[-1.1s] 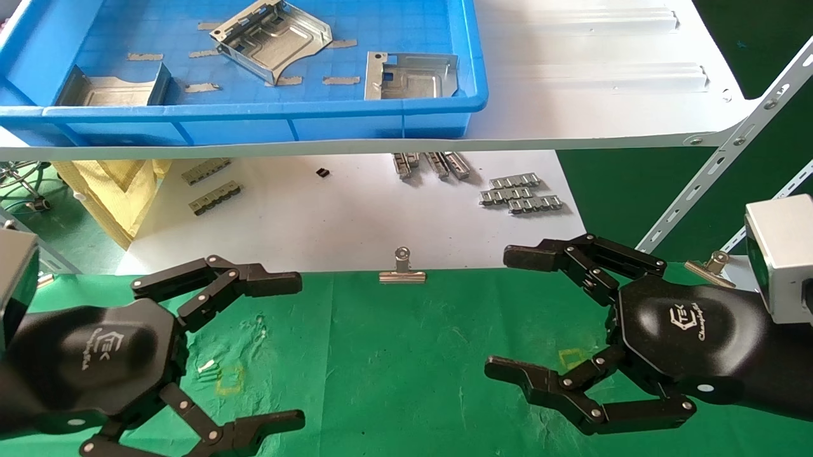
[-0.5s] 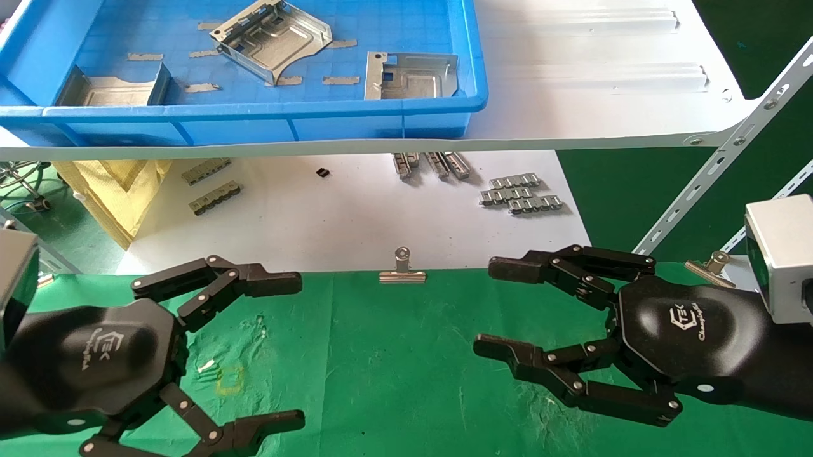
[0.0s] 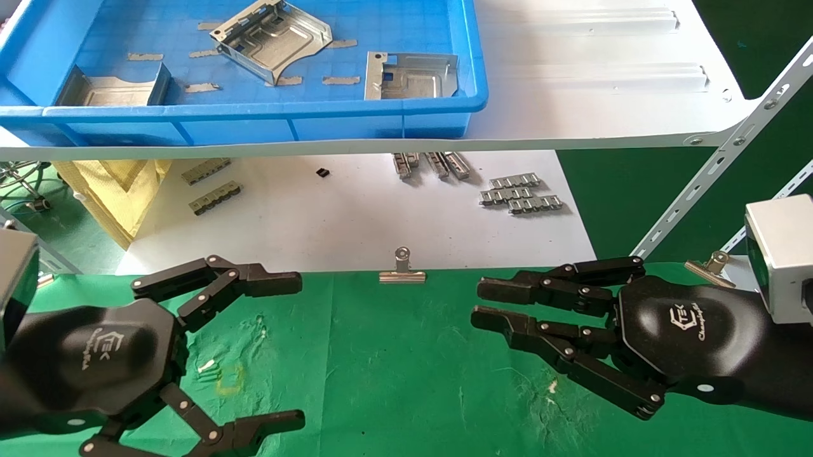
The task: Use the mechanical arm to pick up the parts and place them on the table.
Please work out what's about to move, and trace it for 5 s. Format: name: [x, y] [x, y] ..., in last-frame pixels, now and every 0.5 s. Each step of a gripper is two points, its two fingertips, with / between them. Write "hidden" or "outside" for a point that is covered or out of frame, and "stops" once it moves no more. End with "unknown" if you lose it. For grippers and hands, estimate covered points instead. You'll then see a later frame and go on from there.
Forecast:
stamped metal bracket: [272, 41] [272, 41] [272, 41] [270, 40] [260, 31] [254, 19] [280, 20] [319, 29] [269, 194] [218, 358] [218, 388]
robot's left gripper: [306, 394]/[302, 280] [323, 60]/outside outside [270, 24]/outside [242, 23]/[213, 6] [237, 12]/[226, 6] outside outside [286, 177]/[285, 165] [241, 324]/[243, 314] [233, 353]/[235, 344]
robot's right gripper: [536, 311]/[538, 283] [535, 299]/[536, 293] [535, 298]/[536, 294] [535, 298]/[536, 294] [535, 298]/[536, 294] [535, 299]/[536, 294] [536, 307]/[537, 286] [542, 329]/[545, 270] [552, 347]/[556, 259] [556, 352]/[559, 257] [556, 352]/[559, 257]

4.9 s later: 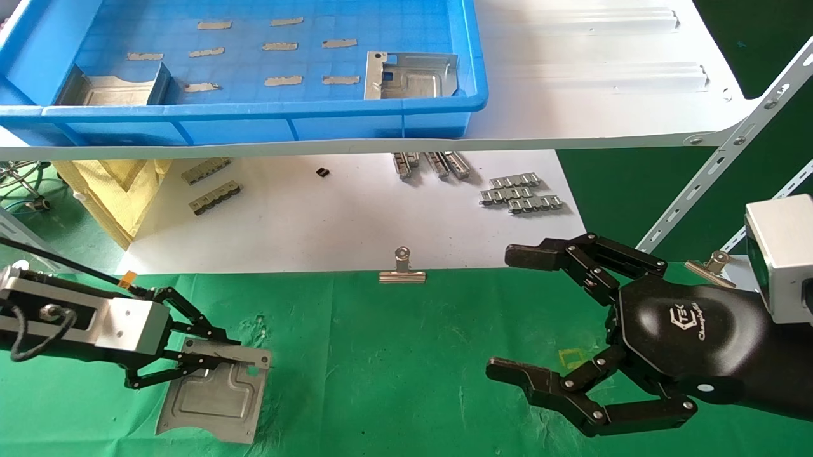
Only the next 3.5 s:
robot's left gripper: [234, 353]/[236, 344] [237, 336]/[239, 323] [256, 294]/[253, 261] [265, 304]/[258, 249] [288, 321]/[280, 253] [302, 341]/[294, 263] [306, 377]/[301, 280] [305, 424]/[304, 305]

